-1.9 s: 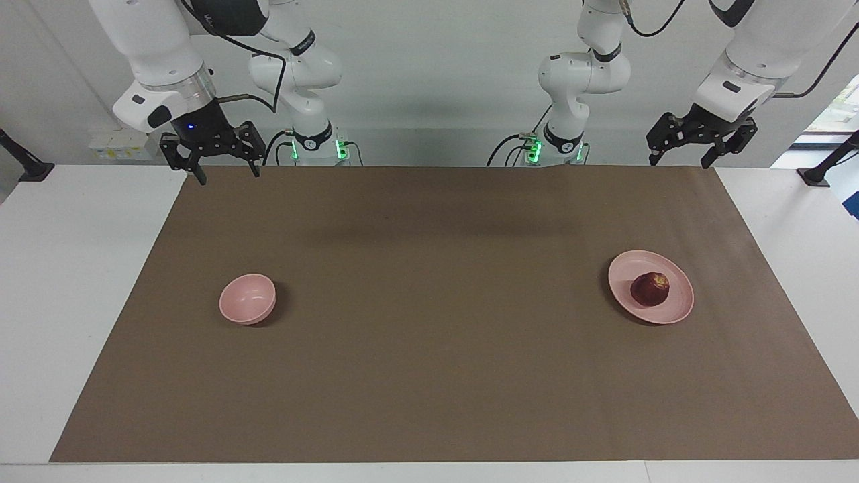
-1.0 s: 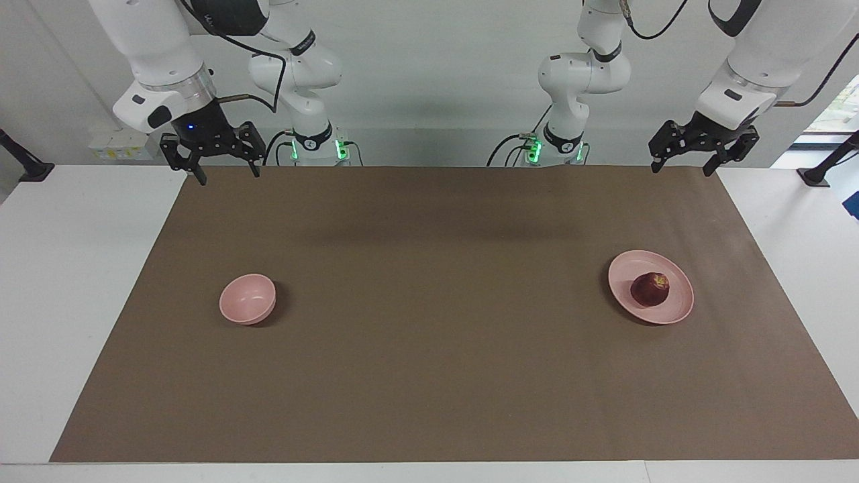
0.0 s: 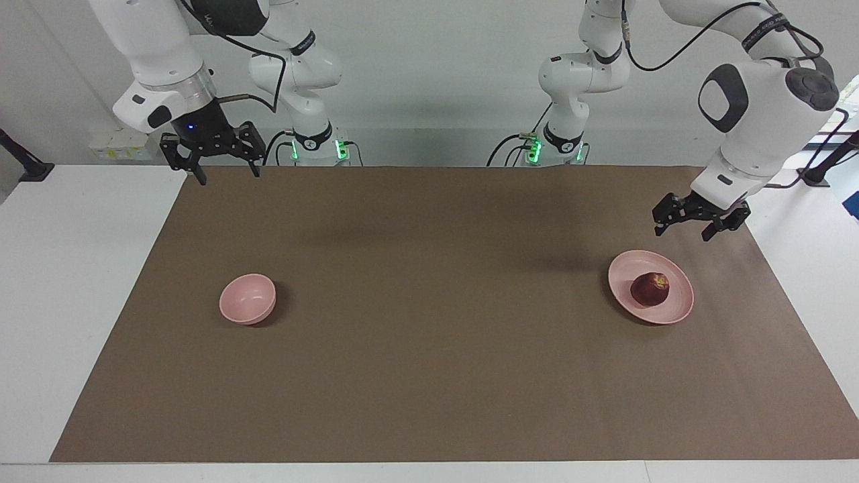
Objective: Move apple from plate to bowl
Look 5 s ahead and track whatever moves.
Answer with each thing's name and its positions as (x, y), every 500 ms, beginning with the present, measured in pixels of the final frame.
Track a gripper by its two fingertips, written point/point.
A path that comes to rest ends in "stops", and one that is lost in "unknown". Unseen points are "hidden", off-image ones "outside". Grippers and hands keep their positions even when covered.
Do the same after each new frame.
dark red apple: (650, 288) (650, 288) (650, 288) (650, 288) (650, 288) (650, 288) (653, 290) (672, 284) (676, 264) (622, 254) (557, 232)
robot's left gripper: (660, 234)/(704, 238) (653, 265)/(694, 270) (642, 286)/(680, 291) (635, 287)/(672, 291) (634, 287)/(671, 292) (631, 292)/(667, 296) (635, 294)/(666, 297) (654, 288)/(687, 292) (656, 265)/(690, 269) (610, 263)/(634, 255) (543, 239)/(561, 230)
robot's right gripper: (206, 181)/(256, 173) (206, 181)/(256, 173) (206, 181)/(256, 173) (206, 181)/(256, 173) (209, 180)/(258, 173) (215, 180)/(264, 174) (256, 176)/(298, 168) (297, 174)/(334, 168) (335, 177)/(365, 167) (360, 161)/(383, 143) (376, 153)/(391, 129)

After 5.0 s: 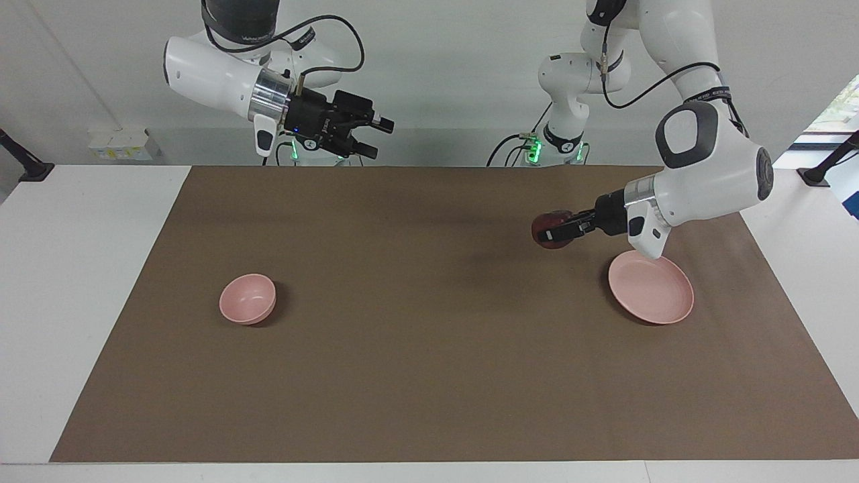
dark red apple: (552, 231) (497, 195) (460, 166) (434, 162) (424, 160) (424, 160) (422, 163) (385, 189) (330, 217) (275, 251) (249, 278)
robot's left gripper: (539, 237)/(557, 228) (484, 204)/(497, 189) (449, 177)/(458, 156) (424, 174)/(430, 152) (413, 171)/(419, 148) (415, 172)/(420, 149) (418, 173)/(424, 145) (450, 197)/(454, 171) (482, 218)/(490, 202) (511, 238)/(532, 227) (564, 251)/(597, 247)
robot's right gripper: (378, 153)/(393, 128) (402, 171)/(410, 146) (428, 173)/(436, 149) (430, 171)/(438, 148) (430, 171)/(437, 148) (434, 170)/(440, 151) (432, 172)/(438, 156) (402, 193)/(410, 181) (329, 223)/(346, 219) (261, 255)/(289, 254) (232, 284)/(265, 283)

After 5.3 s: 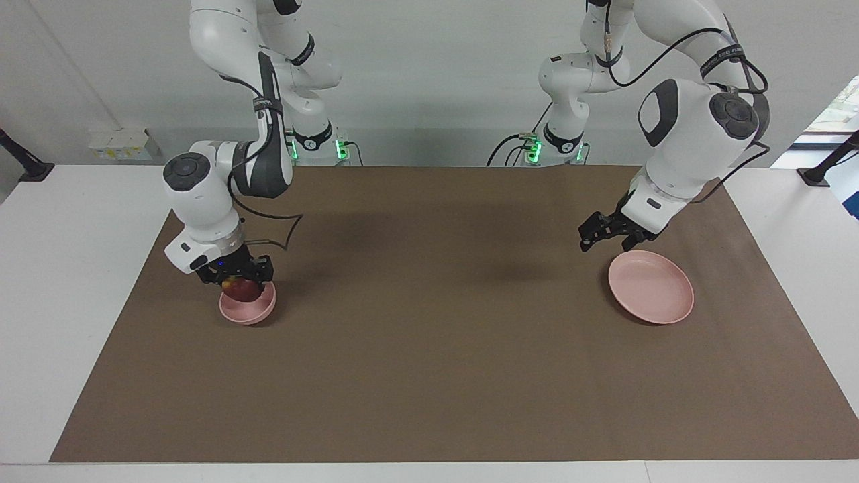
robot's left gripper: (585, 249)/(624, 249) (622, 236)/(668, 237) (655, 222)/(703, 223) (675, 193)/(725, 195) (679, 184)/(729, 186) (679, 184)/(729, 186) (673, 184)/(722, 188) stops
robot's right gripper: (229, 289)/(261, 288) (231, 294)/(263, 293) (234, 298)/(265, 296) (234, 298)/(266, 296) (226, 298)/(267, 296) (209, 271)/(254, 269) (190, 205)/(239, 205) (186, 168)/(236, 166) (186, 172)/(237, 171) (189, 166)/(240, 164) (189, 166)/(240, 164)

